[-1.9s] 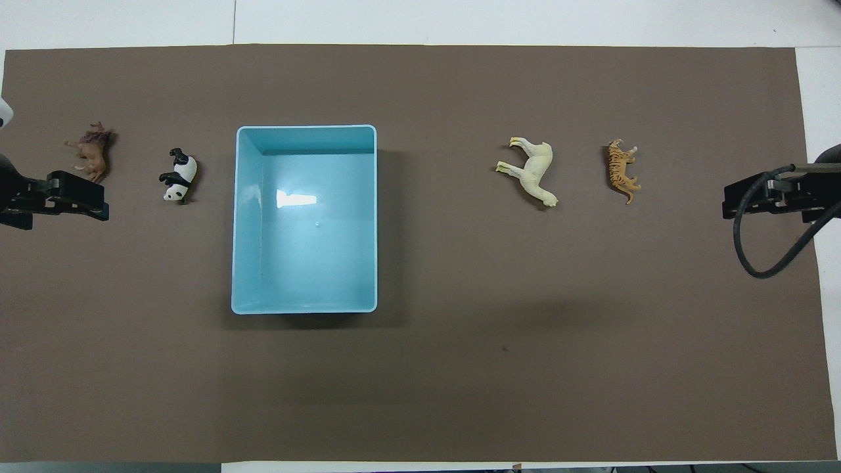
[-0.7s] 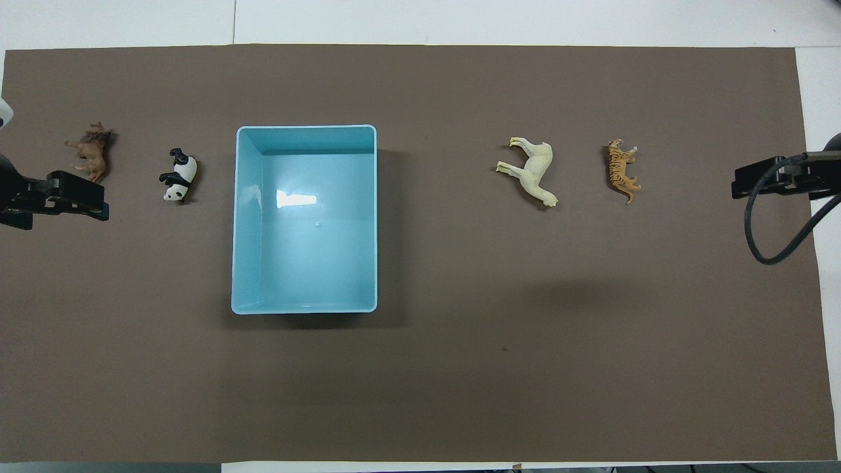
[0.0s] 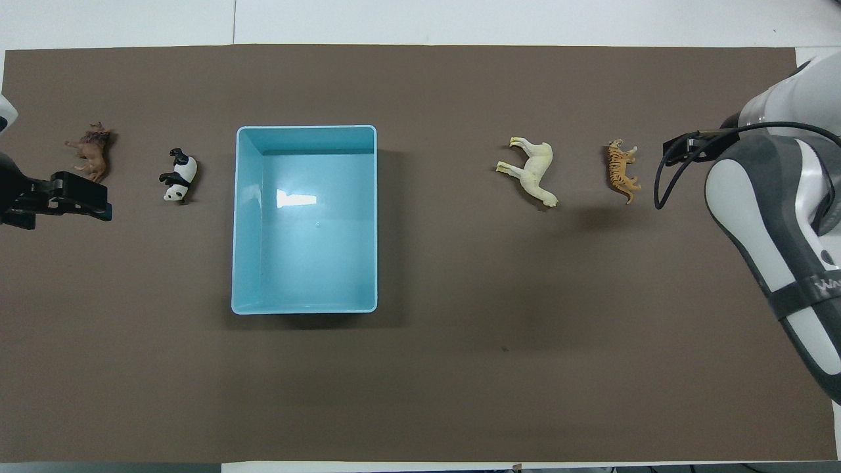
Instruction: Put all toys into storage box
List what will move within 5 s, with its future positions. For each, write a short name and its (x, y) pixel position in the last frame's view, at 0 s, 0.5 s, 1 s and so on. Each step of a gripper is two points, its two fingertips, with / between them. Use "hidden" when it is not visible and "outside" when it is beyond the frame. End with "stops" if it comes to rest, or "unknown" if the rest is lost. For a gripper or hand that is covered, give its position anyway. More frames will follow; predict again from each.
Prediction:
black and white toy panda: (179, 175) (179, 175) (179, 175) (179, 175) (179, 175) (176, 172) (157, 150) (274, 192) (348, 223) (354, 223) (355, 223)
orange toy tiger: (622, 169) (622, 169) (622, 169) (622, 169) (622, 169) (622, 169) (622, 167) hidden (577, 159) (409, 222) hidden
robot's left gripper: (106, 214)/(35, 223) (97, 185)/(30, 196) (131, 154)/(79, 166) (173, 171)/(128, 180) (194, 193)/(150, 200) (186, 196)/(168, 199) (167, 176)/(147, 181) (285, 211)/(262, 218) (222, 191)/(167, 207) (66, 145)/(7, 154) (75, 140)/(21, 145)
robot's right gripper: (724, 159)/(668, 159) (662, 162)/(614, 164) (652, 166)/(606, 167) (639, 167)/(594, 165) (640, 168)/(598, 165) (631, 167)/(601, 165) (623, 165)/(607, 164) (638, 144)/(620, 143) (594, 148)/(572, 146) (397, 229)/(375, 225) (329, 235)/(310, 234)

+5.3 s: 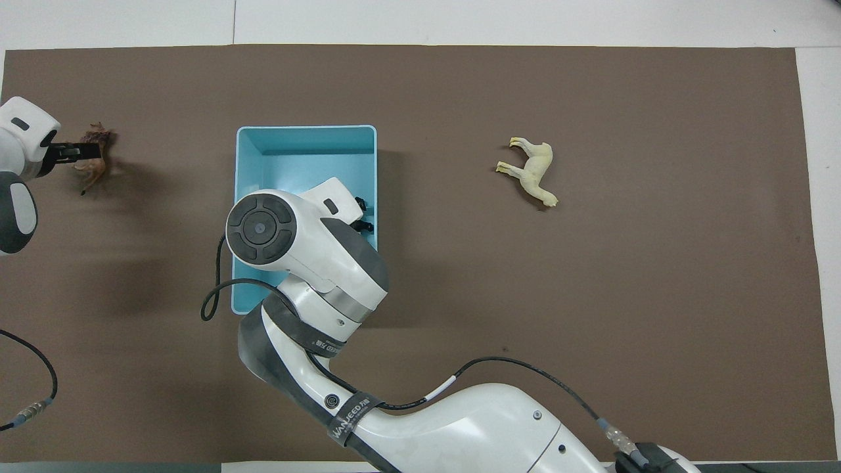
brown toy lion: (92, 155) (92, 155) (92, 155) (102, 140) (179, 157) (255, 193) (312, 228) (332, 240) (332, 240) hidden (335, 243)
cream toy horse: (531, 169) (531, 169) hidden hidden (531, 169) (527, 169) (520, 168) (439, 182) (344, 206) hidden (322, 222)
robot's left gripper: (91, 152)/(40, 157) (107, 166)/(58, 172) (106, 166)/(76, 170) (117, 152)/(86, 159) (181, 160)/(148, 176) (290, 207)/(261, 222) (300, 205)/(251, 232) (170, 203)/(105, 222) (135, 218)/(66, 229) (130, 249)/(60, 255) (133, 248)/(64, 253)
robot's right gripper: (339, 238)/(302, 233) (453, 162)/(396, 149) (551, 122)/(500, 110) (551, 144)/(507, 132) (555, 149)/(512, 137) (553, 164)/(511, 152) (539, 162)/(518, 156) (487, 163)/(462, 157) (344, 211)/(317, 208) (369, 209)/(317, 190) (596, 83)/(527, 79)

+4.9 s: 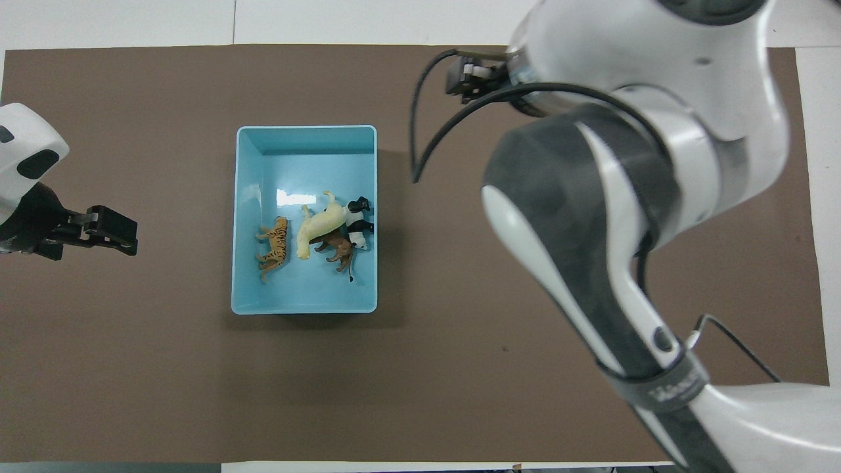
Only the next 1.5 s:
robot's left gripper: (132, 248)/(62, 253) (138, 246)/(69, 250) (131, 225)/(60, 228) (129, 218)/(58, 221)
robot's right gripper: (549, 102)/(481, 91) (718, 73)/(653, 75) (804, 144)/(732, 141) (828, 181)/(753, 178)

